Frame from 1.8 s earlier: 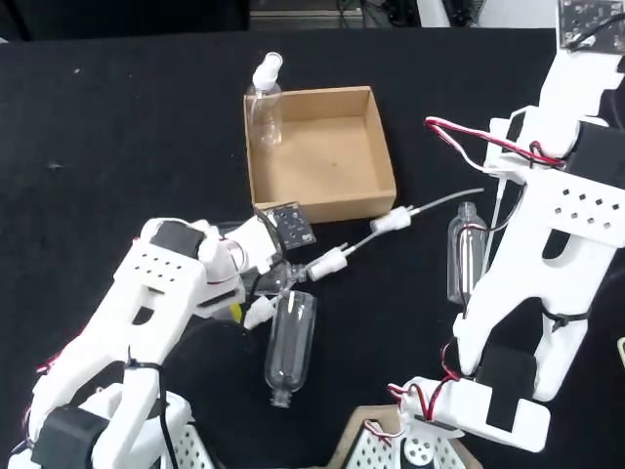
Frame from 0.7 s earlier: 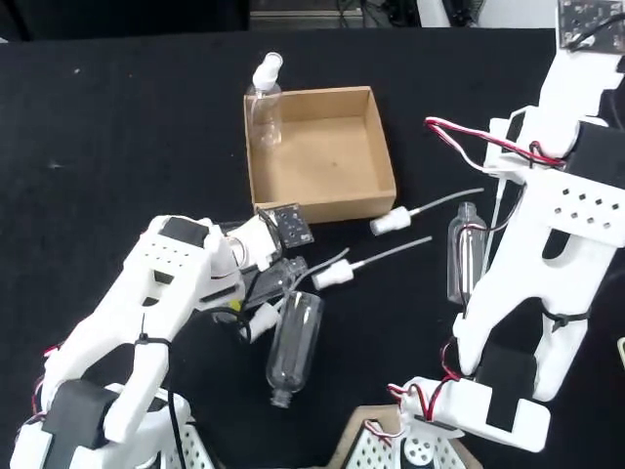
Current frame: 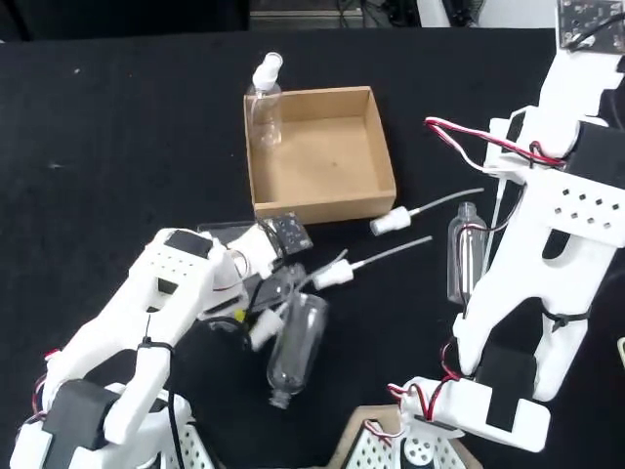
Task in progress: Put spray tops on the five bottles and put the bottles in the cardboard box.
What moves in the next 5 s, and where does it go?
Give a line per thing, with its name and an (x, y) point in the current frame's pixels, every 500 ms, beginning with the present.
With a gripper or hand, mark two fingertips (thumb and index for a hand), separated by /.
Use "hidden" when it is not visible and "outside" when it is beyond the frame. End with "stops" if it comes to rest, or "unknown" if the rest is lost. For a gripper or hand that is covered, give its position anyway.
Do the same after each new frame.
clear plastic bottle: (259, 293) (193, 298) (119, 284) (109, 297) (108, 298) (99, 297) (107, 274) (151, 231) (213, 200) (241, 206) (269, 211)
white spray top with tube: (510, 161) (510, 161) (510, 161) (510, 161) (510, 161) (506, 160) (501, 145) (485, 112) (450, 78) (413, 66) (376, 54)
left gripper: (247, 280)/(258, 311) (186, 281)/(199, 313) (110, 271)/(127, 298) (100, 280)/(117, 310) (108, 277)/(127, 300) (110, 271)/(131, 296) (110, 254)/(137, 276) (142, 215)/(181, 234) (202, 178)/(252, 198) (230, 179)/(280, 201) (258, 180)/(308, 204)
right gripper: (510, 132)/(532, 135) (510, 132)/(532, 135) (510, 132)/(532, 135) (510, 132)/(532, 135) (510, 132)/(532, 135) (505, 130)/(529, 133) (502, 115)/(527, 118) (484, 75)/(518, 81) (443, 32)/(488, 38) (403, 21)/(450, 23) (363, 9)/(412, 9)

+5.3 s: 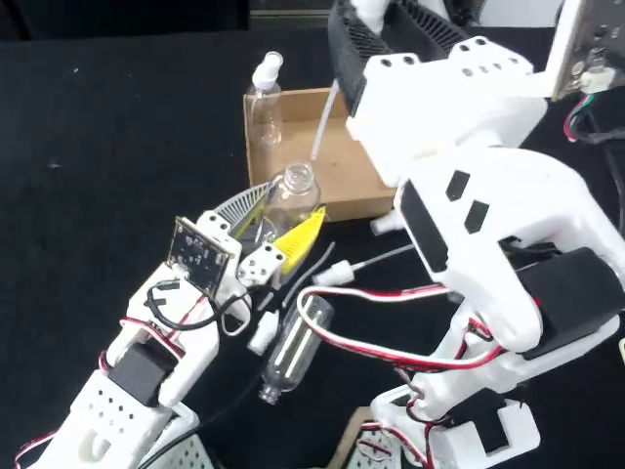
clear plastic bottle: (285, 214) (285, 214) (285, 214) (285, 214) (285, 214) (284, 214) (284, 214) (276, 212) (249, 199) (200, 165) (116, 140)
white spray top with tube: (353, 47) (330, 50) (326, 51) (323, 53) (301, 74) (299, 135) (297, 172) (288, 174) (253, 160) (187, 125) (90, 103)
left gripper: (274, 181)/(325, 206) (274, 180)/(326, 204) (274, 180)/(326, 203) (274, 180)/(326, 203) (274, 180)/(326, 203) (274, 180)/(326, 203) (274, 180)/(325, 203) (267, 177)/(317, 200) (233, 159)/(285, 176) (173, 134)/(227, 137) (83, 116)/(133, 107)
right gripper: (339, 2)/(389, 0) (312, 14)/(359, 8) (307, 15)/(353, 7) (302, 15)/(347, 7) (279, 40)/(325, 30) (282, 101)/(326, 86) (274, 145)/(321, 118) (284, 170)/(344, 130) (379, 182)/(401, 164) (397, 194)/(409, 183) (391, 202)/(403, 192)

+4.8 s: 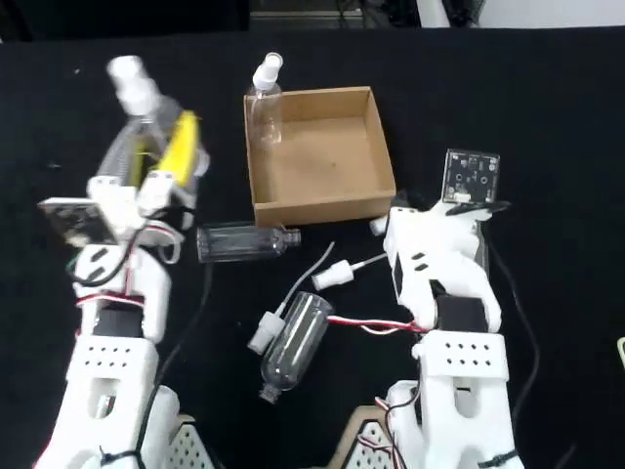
clear plastic bottle: (168, 142) (39, 137) (0, 191) (2, 196) (3, 198) (5, 198) (4, 195) (2, 181) (3, 182) (2, 184) (8, 178)
white spray top with tube: (145, 101) (8, 106) hidden hidden hidden hidden hidden hidden hidden hidden hidden
left gripper: (135, 117)/(189, 111) (5, 115)/(49, 101) (0, 181)/(3, 163) (0, 188)/(3, 172) (0, 189)/(11, 174) (0, 185)/(22, 174) (0, 179)/(13, 164) (0, 167)/(2, 149) (0, 167)/(5, 154) (0, 171)/(1, 159) (0, 160)/(8, 145)

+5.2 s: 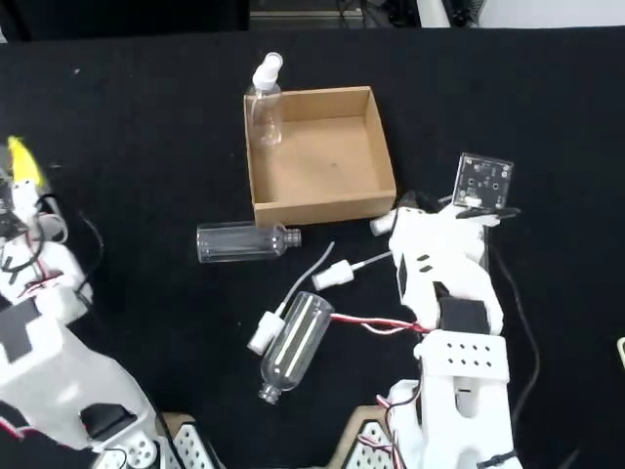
clear plastic bottle: (12, 176) (67, 148) (101, 133) (103, 134) (108, 134) (136, 134) (183, 135) (196, 140) (200, 147) (201, 151) (195, 151)
white spray top with tube: hidden hidden (83, 97) (85, 98) (90, 97) (118, 97) (165, 99) (179, 107) (186, 117) (187, 122) (181, 121)
cardboard box: (319, 156) (319, 156) (319, 156) (317, 156) (311, 156) (305, 157) (301, 157) stops
left gripper: (0, 154)/(12, 138) (38, 120)/(78, 105) (63, 99)/(119, 86) (66, 99)/(121, 86) (72, 98)/(128, 85) (101, 97)/(156, 88) (149, 102)/(203, 94) (164, 110)/(217, 104) (171, 119)/(223, 114) (172, 125)/(224, 120) (166, 124)/(218, 119)
right gripper: (400, 201)/(412, 192) (402, 181)/(414, 175) (399, 168)/(411, 166) (389, 168)/(400, 166) (380, 168)/(391, 167) (374, 169)/(385, 167) (370, 170)/(382, 168) (361, 176)/(373, 173) (350, 183)/(363, 180) (344, 191)/(356, 186) (344, 199)/(355, 192)

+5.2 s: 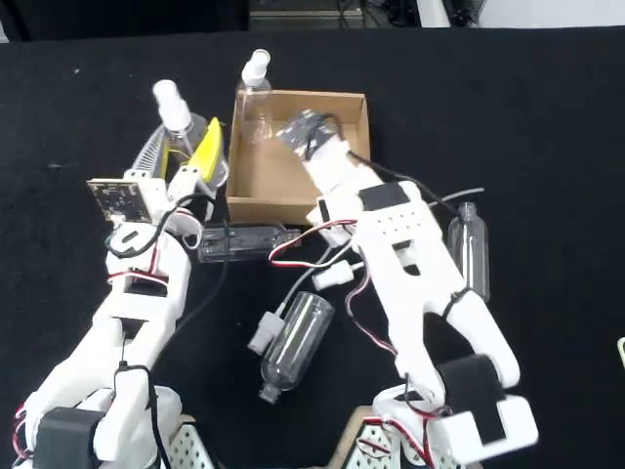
clear plastic bottle: (192, 151) (153, 156) (151, 156) (150, 156) (161, 147) (171, 136) (200, 139) (228, 148) (232, 148) (257, 159) (255, 168)
white spray top with tube: (179, 121) (134, 127) (132, 127) (131, 127) (140, 119) (147, 108) (179, 106) (212, 112) (220, 111) (252, 127) (252, 138)
clear bottle with white spray top: (255, 100) (254, 98) (265, 96) (270, 94) (270, 93) (270, 93) (270, 93) (270, 93) (270, 93) (270, 94) (265, 97)
left gripper: (164, 124)/(216, 118) (120, 134)/(171, 121) (118, 134)/(169, 121) (117, 134)/(168, 120) (126, 126)/(177, 113) (134, 115)/(186, 102) (166, 114)/(216, 104) (200, 120)/(249, 114) (208, 119)/(256, 115) (238, 124)/(284, 130) (238, 132)/(283, 140)
right gripper: (344, 202)/(355, 194) (340, 198)/(351, 191) (339, 200)/(350, 192) (339, 200)/(350, 192) (339, 200)/(350, 192) (339, 198)/(350, 190) (383, 197)/(395, 191) (424, 204)/(437, 200) (417, 228)/(430, 225) (416, 233)/(429, 230) (416, 234)/(429, 231)

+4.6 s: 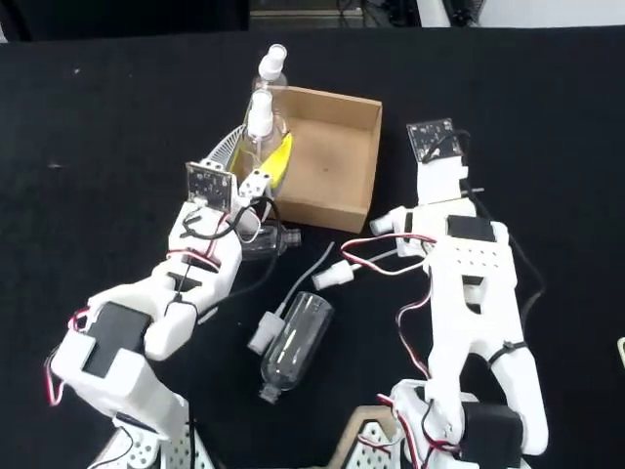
clear plastic bottle: (263, 161) (253, 170) (244, 178) (234, 185) (222, 187) (221, 191) (220, 194) (219, 197) (219, 197) (219, 199) (222, 184)
white spray top with tube: (260, 131) (250, 140) (241, 149) (231, 157) (220, 161) (219, 166) (218, 170) (217, 174) (217, 175) (217, 177) (218, 157)
cardboard box: (305, 158) (300, 161) (295, 165) (289, 168) (280, 173) (277, 175) (275, 177) (273, 179) (266, 181) stops
clear bottle with white spray top: (270, 94) (264, 98) (257, 103) (250, 107) (241, 112) (236, 116) (233, 119) (229, 122) (221, 123) stops
clear plastic bottle: (247, 241) (247, 243) (248, 246) (248, 249) (249, 257) (249, 259) (249, 262) stops
left gripper: (245, 125)/(291, 134) (236, 133)/(282, 142) (227, 142)/(272, 149) (217, 150)/(262, 156) (206, 156)/(250, 160) (205, 161)/(249, 166) (204, 165)/(248, 170) (203, 169)/(247, 174) (203, 170)/(246, 175) (203, 173)/(246, 178) (203, 151)/(247, 155)
right gripper: (416, 234)/(429, 231) (416, 234)/(429, 231) (416, 234)/(429, 231) (416, 234)/(429, 231) (413, 222)/(426, 219) (398, 165)/(410, 164) (385, 142)/(397, 141) (359, 142)/(371, 140) (343, 144)/(355, 142) (340, 140)/(352, 138) (347, 134)/(358, 132)
human hand: outside outside outside outside outside outside (420, 459)/(451, 436) (385, 450)/(414, 430) (364, 447)/(395, 427) (361, 444)/(393, 425) (417, 456)/(452, 430)

